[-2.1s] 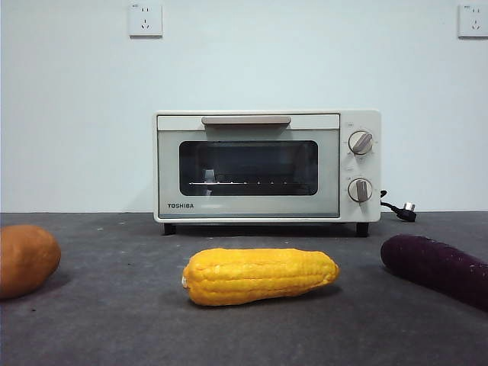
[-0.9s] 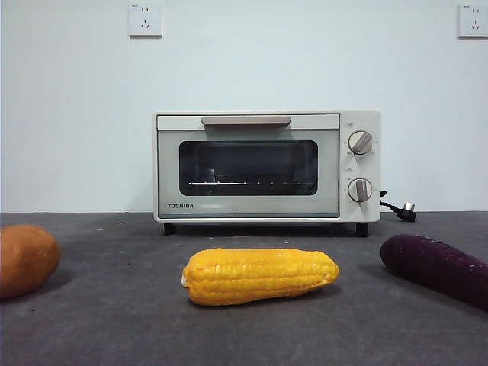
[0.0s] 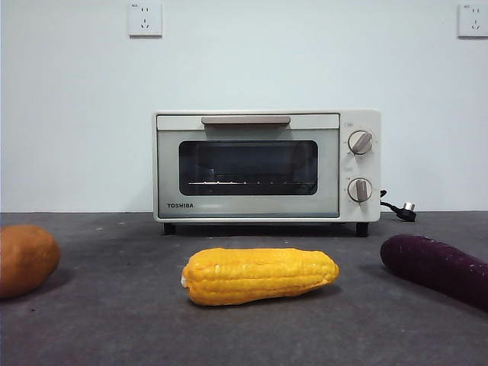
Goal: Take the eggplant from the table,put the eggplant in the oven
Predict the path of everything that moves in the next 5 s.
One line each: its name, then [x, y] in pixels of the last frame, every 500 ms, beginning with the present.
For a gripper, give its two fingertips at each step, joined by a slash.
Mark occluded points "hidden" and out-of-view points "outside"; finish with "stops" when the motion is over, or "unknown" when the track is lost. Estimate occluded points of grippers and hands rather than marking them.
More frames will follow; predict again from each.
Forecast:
toaster oven door: [248, 166] [248, 166] [248, 166] [248, 166] [248, 166] [248, 166] [248, 166] [248, 166] [248, 166] [248, 167] [247, 180]
left gripper: outside outside outside [191, 3]/[194, 1] [213, 43]/[216, 40] [219, 87]/[221, 84] [222, 108]/[224, 105] [225, 117]/[228, 114] [233, 116]/[236, 113] [262, 124]/[265, 121] [285, 141]/[288, 138]

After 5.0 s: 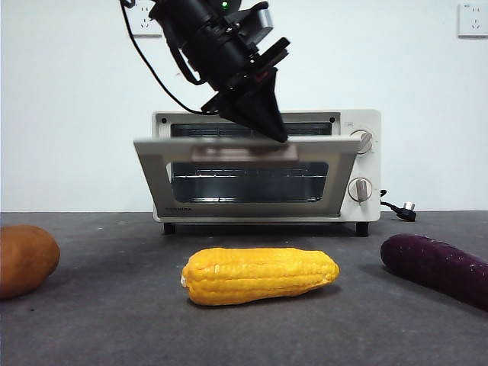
toaster oven door: [247, 178] [247, 222] stops
left gripper: [284, 141]/[287, 138] [305, 140]/[308, 137] [297, 124]/[300, 121] [265, 41]/[268, 37] outside outside outside outside outside outside outside
right gripper: outside outside outside outside outside outside outside outside outside [442, 129]/[486, 139] [459, 241]/[486, 252]

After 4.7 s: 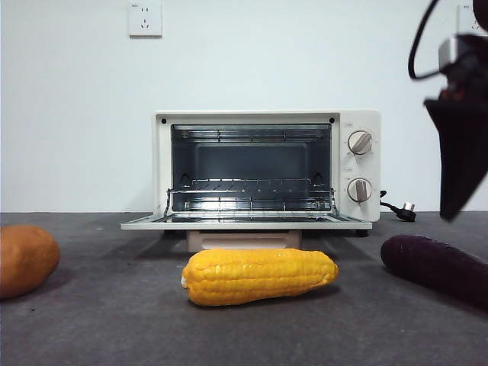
purple eggplant: [446, 271] [446, 271] [442, 261] [401, 171] [330, 137] [277, 148] [288, 165] [292, 171] [294, 175] stops
right gripper: [447, 220]/[486, 233] [470, 259]/[486, 270] [486, 277]/[486, 286] [441, 177]/[456, 187] [351, 138]/[371, 147] [279, 153]/[291, 161] [280, 167]/[292, 174] [278, 161]/[304, 175] [280, 149]/[315, 167] [298, 103]/[334, 121] [319, 49]/[360, 67]

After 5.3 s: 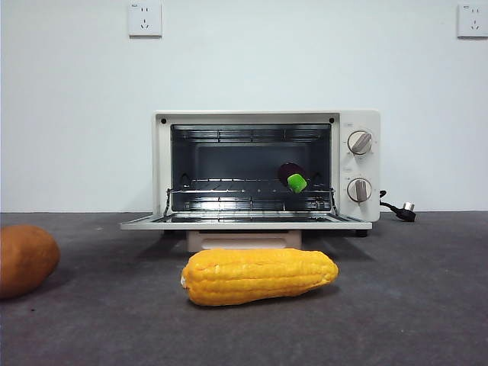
toaster oven door: [247, 223] [247, 223] [247, 223] [247, 223] [247, 222] [248, 221] [248, 200] [248, 168] stops
purple eggplant: [292, 177] [292, 177] [292, 177] [292, 177] [292, 177] [293, 177] [293, 169] [288, 165] [287, 171] stops
left gripper: outside outside outside [88, 105]/[91, 101] [106, 208]/[109, 204] [140, 255]/[143, 251] [147, 218]/[149, 214] [167, 147]/[169, 142] [157, 135]/[159, 131] [141, 85]/[143, 81] outside

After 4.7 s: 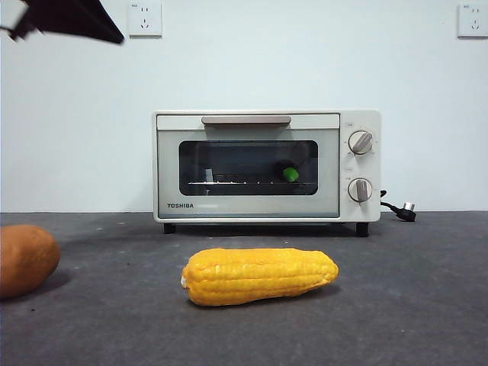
right gripper: outside outside outside outside outside [464, 12]/[471, 14] [449, 18]/[456, 20] [417, 14]/[423, 18] [404, 11]/[409, 14] [427, 4]/[433, 7] outside

